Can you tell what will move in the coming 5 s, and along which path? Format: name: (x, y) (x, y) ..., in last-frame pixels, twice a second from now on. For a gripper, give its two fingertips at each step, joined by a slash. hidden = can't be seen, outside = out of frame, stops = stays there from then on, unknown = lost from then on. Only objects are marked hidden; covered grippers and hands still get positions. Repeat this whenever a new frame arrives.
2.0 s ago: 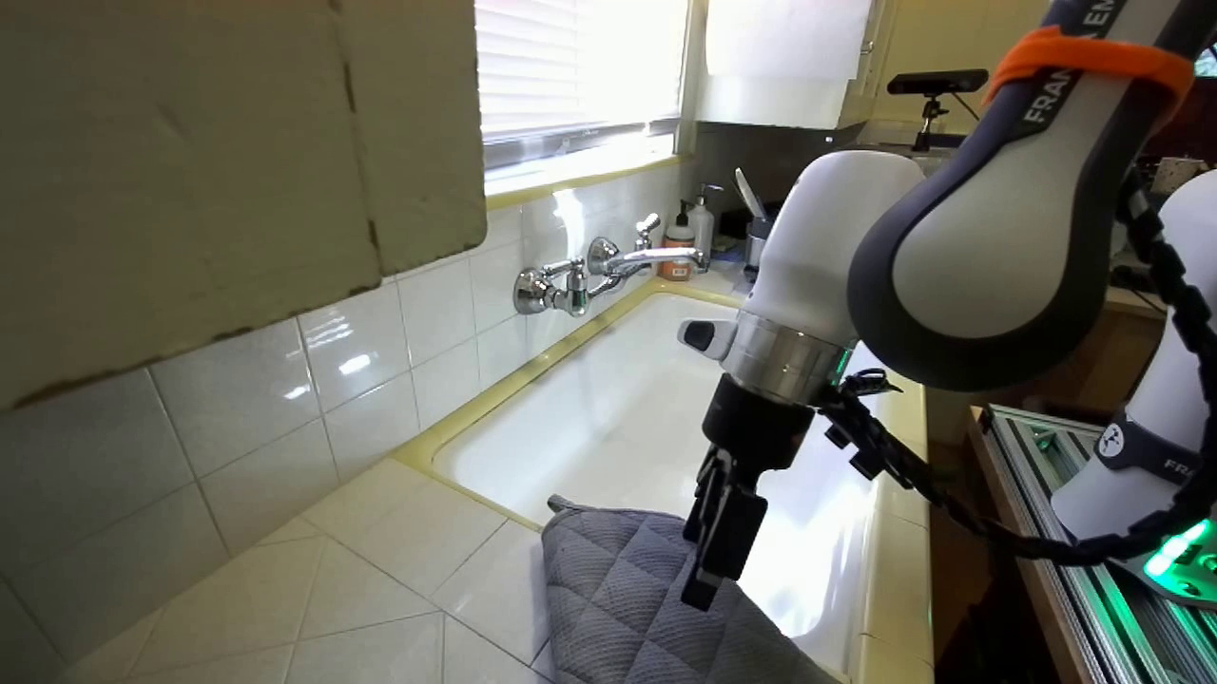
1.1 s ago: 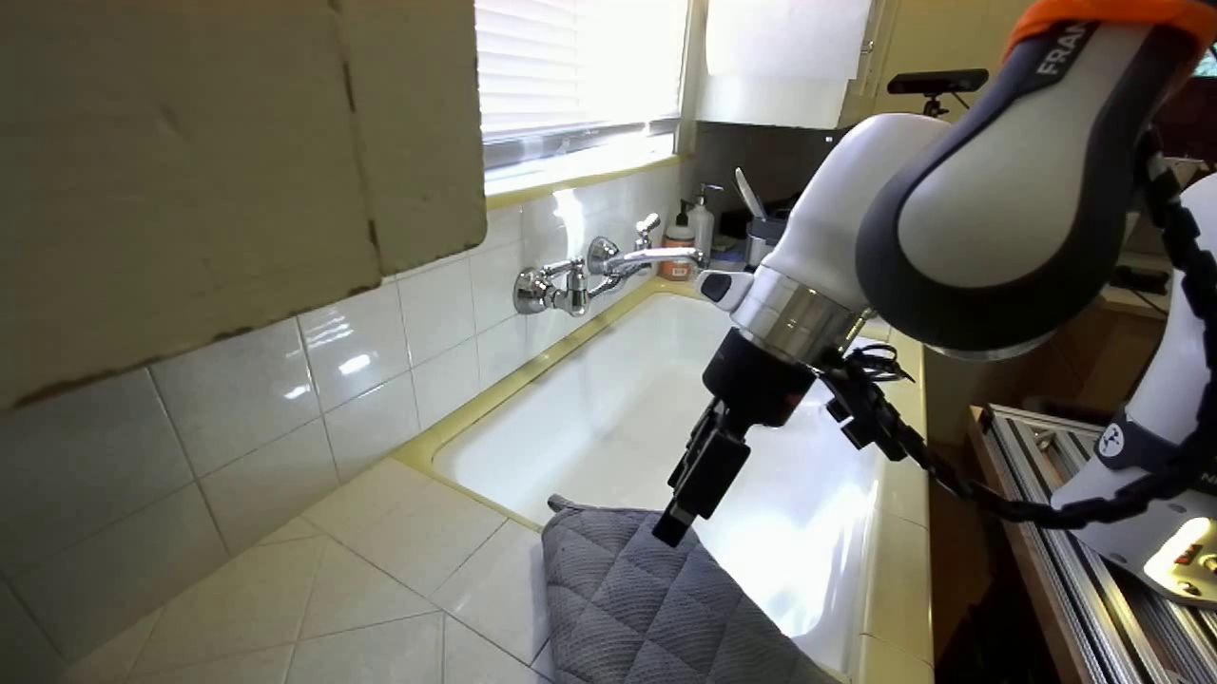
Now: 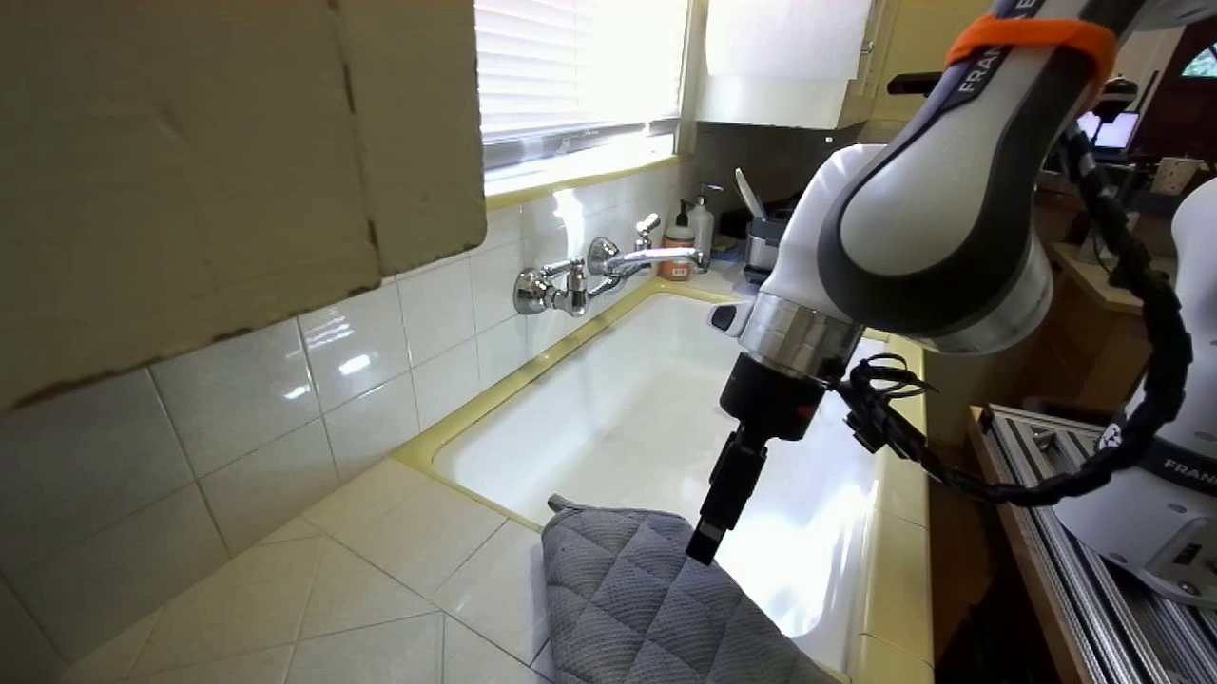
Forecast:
grey quilted oven mitt: (669, 631) (669, 631) (669, 631) (669, 631) (667, 628) (663, 624) (659, 619) (653, 590) (646, 543) (631, 492) (612, 445)
gripper: (712, 518)/(700, 558) (706, 524)/(684, 558) (707, 541)/(680, 570) (710, 552)/(682, 582) (687, 563)/(670, 580) (662, 559)/(657, 565) (650, 558)/(648, 567) (642, 511)/(643, 522) (645, 462)/(647, 474) (630, 385)/(634, 399) (633, 331)/(640, 348)

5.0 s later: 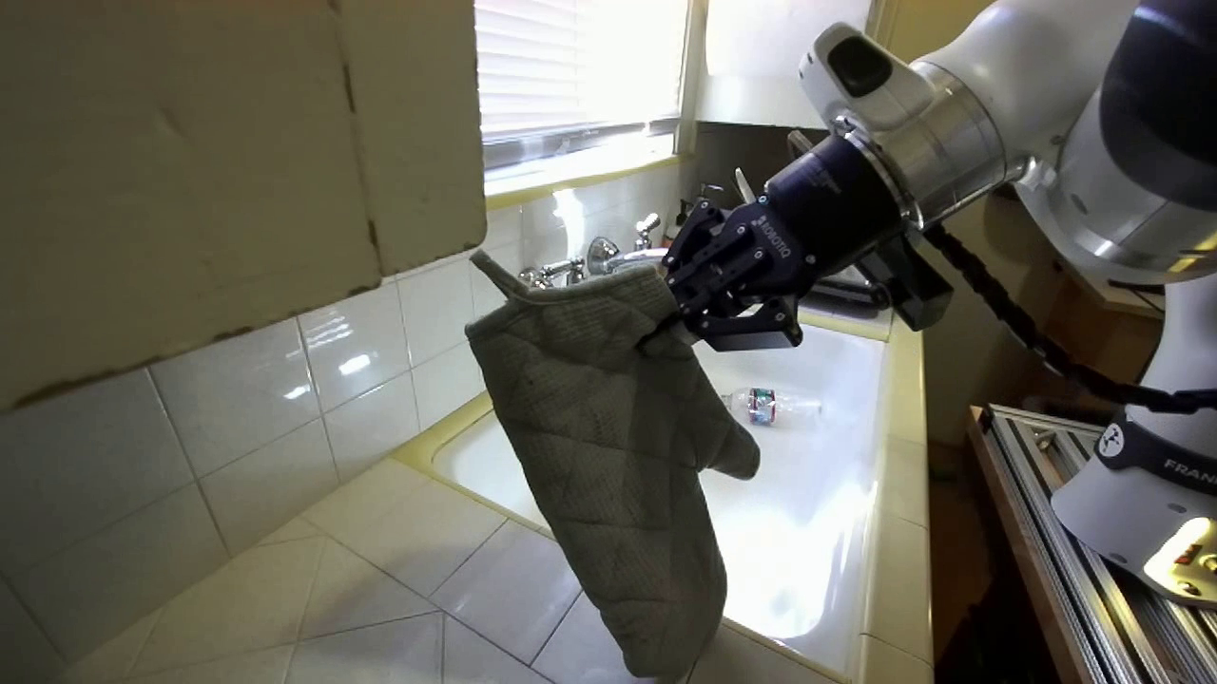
grey quilted oven mitt: (612, 445) (612, 443) (616, 360) (619, 272) (636, 173) (659, 101) (656, 46) (622, 23) hidden hidden hidden
gripper: (633, 331)/(640, 348) (633, 330)/(641, 347) (634, 275)/(641, 293) (652, 179)/(658, 198) (684, 56)/(690, 76) outside outside outside outside outside outside

